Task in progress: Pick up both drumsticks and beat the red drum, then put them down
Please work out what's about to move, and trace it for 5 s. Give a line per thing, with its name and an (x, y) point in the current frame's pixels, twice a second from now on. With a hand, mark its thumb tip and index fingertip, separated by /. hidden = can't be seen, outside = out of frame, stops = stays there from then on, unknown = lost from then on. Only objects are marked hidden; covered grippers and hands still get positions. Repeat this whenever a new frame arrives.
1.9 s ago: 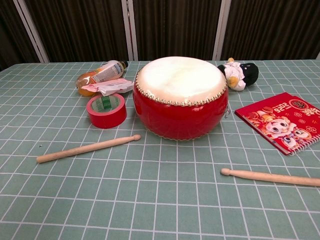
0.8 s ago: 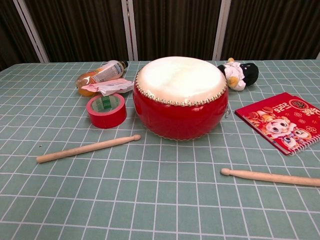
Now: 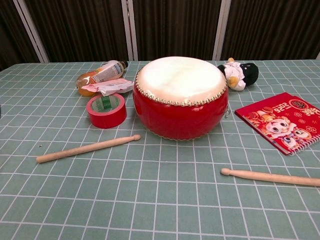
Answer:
wooden drumstick: (89, 149) (89, 149) (89, 149) (88, 146) (85, 136) (43, 93) (20, 81) (15, 78) stops
left robot hand: outside (48, 145)/(51, 135) (61, 152)/(62, 143) (63, 158)/(65, 148) (56, 145)/(58, 138) (11, 105)/(12, 95) outside outside outside outside outside
right robot hand: outside outside outside outside outside outside outside outside (319, 185)/(319, 167) (319, 189)/(317, 171) (319, 187)/(319, 173)

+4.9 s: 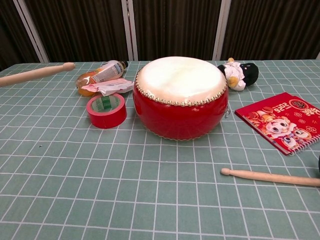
wooden drumstick: (14, 79) (14, 82) (19, 60) (67, 22) (128, 11) (130, 53) (110, 56) (69, 1) (33, 0) hidden hidden
wooden drumstick: (281, 179) (278, 174) (292, 106) (309, 53) (312, 59) (313, 64) (315, 65) (298, 56) (267, 38) (260, 37) (264, 52)
left robot hand: outside outside outside (32, 29)/(24, 18) (97, 17)/(92, 9) (106, 52)/(110, 43) (85, 54)/(92, 46) (40, 5)/(37, 0) (5, 10)/(2, 1) outside outside
right robot hand: (319, 188)/(319, 173) (319, 184)/(319, 173) outside outside outside outside outside outside (318, 49)/(317, 37) (300, 49)/(302, 37) (299, 62)/(300, 52)

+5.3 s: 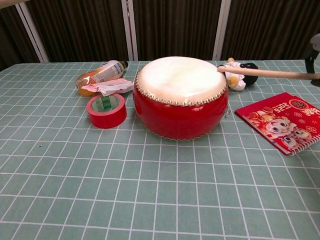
wooden drumstick: (20, 0) (33, 0) (124, 9) (123, 60) (120, 47) hidden hidden (21, 0) (24, 15) (44, 65) (78, 120)
wooden drumstick: (278, 74) (289, 20) (311, 15) (317, 13) (314, 17) (304, 16) (280, 51) (278, 84) (298, 53) (317, 77) (317, 131)
left robot hand: outside (26, 5)/(22, 0) (97, 16)/(92, 7) (98, 60)/(104, 51) (96, 47)/(100, 36) outside outside outside outside (21, 76)/(23, 63) (52, 124)/(55, 115)
right robot hand: (311, 83)/(311, 73) outside outside outside outside outside outside (305, 106)/(302, 98) outside outside outside

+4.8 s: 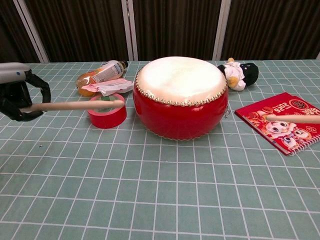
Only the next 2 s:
wooden drumstick: (66, 106) (95, 142) (96, 155) (97, 157) (97, 157)
wooden drumstick: (317, 119) (318, 149) (318, 178) (318, 189) (318, 190)
left robot hand: (42, 113)/(46, 104) (66, 140)/(69, 131) (46, 147)/(59, 124) outside outside

